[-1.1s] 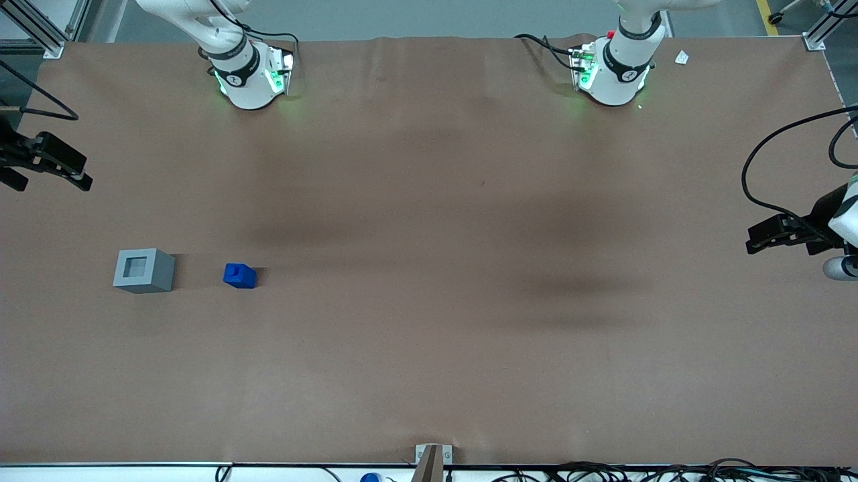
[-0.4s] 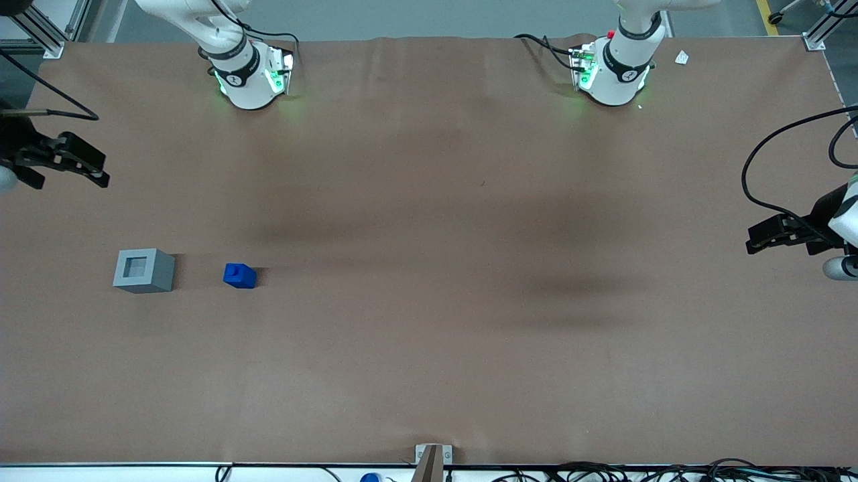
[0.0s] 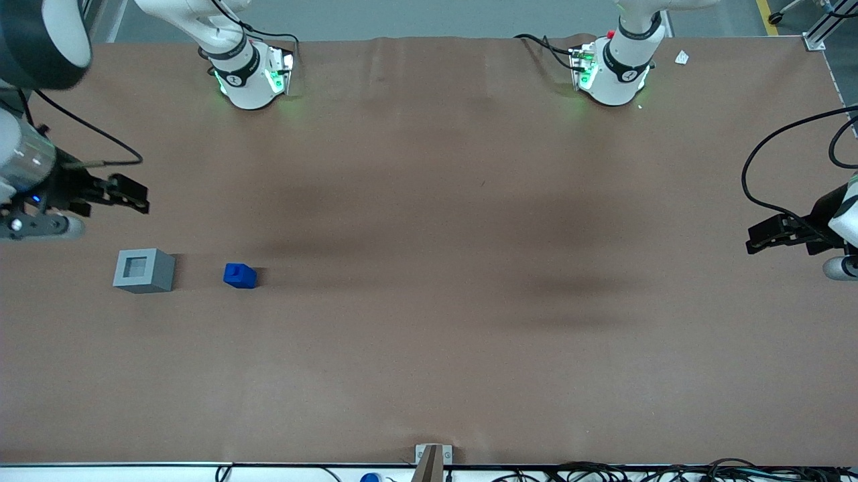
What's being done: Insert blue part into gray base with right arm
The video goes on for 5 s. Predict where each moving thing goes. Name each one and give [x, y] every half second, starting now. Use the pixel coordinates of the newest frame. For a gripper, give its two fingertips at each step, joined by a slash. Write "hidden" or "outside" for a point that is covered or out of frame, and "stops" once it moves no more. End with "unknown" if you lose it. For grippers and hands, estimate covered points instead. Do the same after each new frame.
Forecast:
blue part: [240, 276] [240, 276] [240, 276] [240, 276] [240, 276] [240, 276] [228, 279] [193, 279] [157, 273] [138, 268] [130, 267]
gripper: [94, 213]/[147, 210] [149, 257]/[194, 255] [186, 274]/[225, 273] [206, 277]/[242, 277] [214, 276]/[249, 276] [224, 276]/[244, 276] [219, 277]/[238, 277] [173, 279]/[194, 278] [133, 275]/[155, 274] [116, 267]/[137, 267] [108, 267]/[129, 267]

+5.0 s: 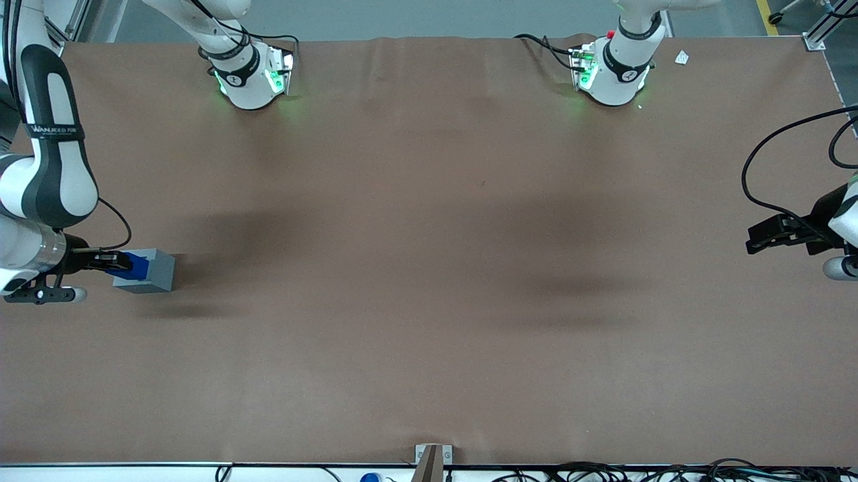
gripper: [109, 267]/[130, 267] [96, 268]/[117, 268] [102, 268]/[123, 268] [104, 268]/[125, 267] [106, 265]/[127, 264] [108, 265]/[128, 264] [109, 265]/[129, 264] [102, 266]/[133, 264] [84, 276]/[126, 272] [73, 257]/[121, 250] [88, 239]/[138, 231]

